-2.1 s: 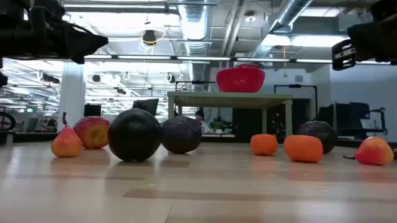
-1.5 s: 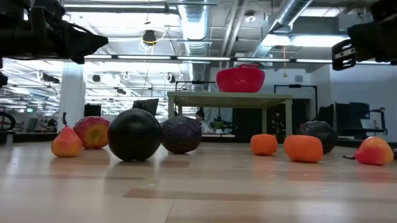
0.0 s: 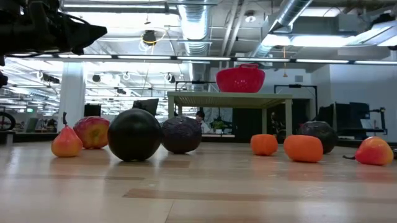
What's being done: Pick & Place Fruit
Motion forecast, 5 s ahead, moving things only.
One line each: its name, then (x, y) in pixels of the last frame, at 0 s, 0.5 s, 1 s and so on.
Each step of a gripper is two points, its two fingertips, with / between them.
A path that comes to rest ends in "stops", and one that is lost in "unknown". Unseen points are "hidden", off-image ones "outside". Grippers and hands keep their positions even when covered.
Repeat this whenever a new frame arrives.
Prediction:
dark avocado: (317, 137) (317, 137) (317, 137) (316, 137) (315, 137) (304, 120) (262, 70) (228, 30) hidden hidden hidden
robot's left gripper: (107, 32)/(107, 31) (107, 30)/(107, 29) (111, 39)/(111, 39) (114, 43)/(114, 43) (114, 38)/(114, 38) (114, 37)/(114, 37) (114, 36)/(114, 36) (116, 41)/(116, 41) (118, 48)/(118, 48) stops
robot's right gripper: outside outside (389, 72)/(369, 78) (327, 138)/(323, 124) (309, 153)/(309, 139) (290, 120)/(294, 120) outside (223, 48)/(236, 57) (219, 83)/(231, 90) (218, 74)/(230, 81) (220, 72)/(234, 79)

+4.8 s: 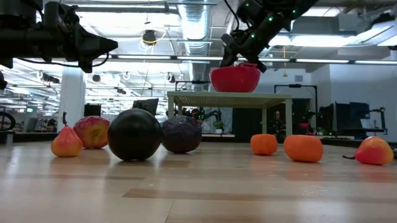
red apple: (93, 132) (93, 132) (93, 132) (93, 132) (93, 132) (93, 132) (92, 131) (90, 131) (87, 131) (81, 132) (83, 132)
robot's left gripper: (118, 47)/(118, 47) (117, 36)/(117, 36) (129, 26)/(129, 26) (128, 56)/(127, 56) (85, 91)/(55, 84) (115, 108)/(81, 114) (109, 127)/(75, 129) (110, 127)/(76, 130) (105, 127)/(72, 130) (97, 136)/(62, 138) (101, 125)/(66, 124)
robot's right gripper: (218, 72)/(232, 81) (222, 43)/(234, 51) outside/(234, 10) outside/(263, 25) (238, 38)/(252, 56) (235, 40)/(249, 58) (232, 36)/(246, 56) (231, 35)/(245, 55) (228, 30)/(243, 52) (224, 23)/(238, 47) (220, 18)/(234, 43)

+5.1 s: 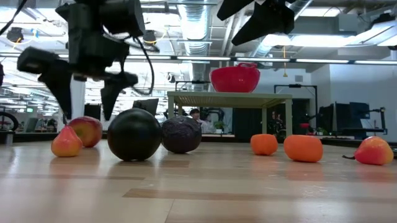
red apple: (84, 132) (87, 132) (96, 132) (99, 132) (118, 109) (164, 51) (198, 5) (192, 0) (189, 1) (189, 1) (220, 7)
robot's left gripper: (107, 119)/(73, 118) (107, 115)/(73, 118) (112, 126)/(81, 129) (116, 133)/(85, 136) (118, 128)/(88, 131) (181, 40)/(172, 34) (208, 11)/outside (204, 4)/outside (201, 10)/outside (201, 10)/outside (203, 15)/outside
robot's right gripper: (220, 19)/(234, 43) (217, 22)/(231, 45) (215, 13)/(229, 39) (214, 12)/(229, 39) (214, 12)/(229, 37) outside outside outside (199, 7)/outside (193, 1)/outside outside

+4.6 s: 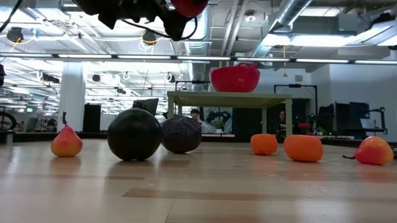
red apple: (189, 1) (228, 9) (266, 16) (249, 5) (244, 42) hidden hidden hidden hidden hidden hidden
robot's left gripper: (201, 10)/outside (203, 18)/outside (191, 40)/(177, 18) (177, 67)/(174, 56) (174, 76)/(171, 66) (175, 74)/(172, 64) (175, 74)/(173, 63) (175, 73)/(173, 63) (173, 72)/(173, 62) (151, 60)/(141, 44) (135, 86)/(116, 60)
robot's right gripper: (194, 1)/outside outside (266, 14)/(245, 31) outside (239, 51)/(248, 60) (236, 75)/(244, 80) (235, 77)/(246, 84) (233, 64)/(245, 71) (245, 7)/(251, 19) (283, 14)/(292, 27) (267, 72)/(280, 78)

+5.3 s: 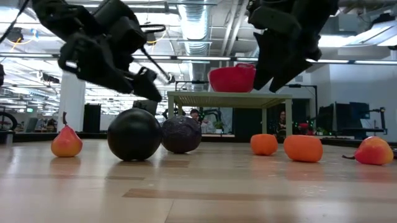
wrinkled purple fruit: (181, 134) (181, 134) (180, 135) (178, 135) (183, 112) (200, 30) (220, 47) (223, 63) (222, 68) stops
robot's left gripper: (161, 100)/(132, 93) (183, 114)/(153, 121) (192, 130)/(157, 133) (194, 128)/(158, 130) (195, 116)/(165, 116) (203, 16)/(191, 9) (222, 43)/(228, 41) (220, 60)/(227, 57) (219, 59)/(226, 53) (194, 18)/(197, 10) (138, 54)/(140, 45)
robot's right gripper: (255, 89)/(271, 92) (239, 86)/(257, 91) (235, 84)/(254, 91) (234, 83)/(255, 92) (237, 80)/(257, 91) (293, 53)/(314, 64) (271, 52)/(293, 62) (267, 52)/(289, 61) (267, 52)/(289, 61) (264, 56)/(285, 65) (208, 28)/(215, 63)

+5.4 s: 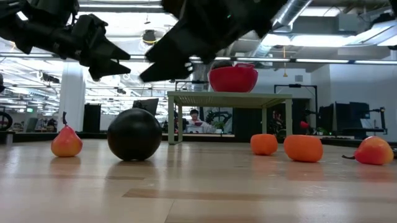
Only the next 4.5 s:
smooth black plum: (135, 134) (135, 134) (135, 134) (152, 133) (168, 131) (230, 107) (339, 69) (358, 52) (305, 19) (250, 21)
robot's left gripper: (130, 71)/(130, 59) (130, 74)/(131, 62) (129, 75)/(132, 64) (130, 74)/(133, 62) (130, 72)/(133, 61) (131, 71)/(134, 59) (131, 70)/(134, 58) (132, 67)/(135, 55) (133, 65)/(135, 53) (133, 61)/(136, 50)
robot's right gripper: (148, 60)/(140, 80) (156, 114)/(122, 116) (160, 123)/(123, 127) (153, 118)/(122, 125) (151, 122)/(131, 127) (251, 96)/(228, 114) (366, 14)/(341, 48) (341, 74)/(346, 73) (298, 12)/(311, 15) (249, 15)/(256, 22)

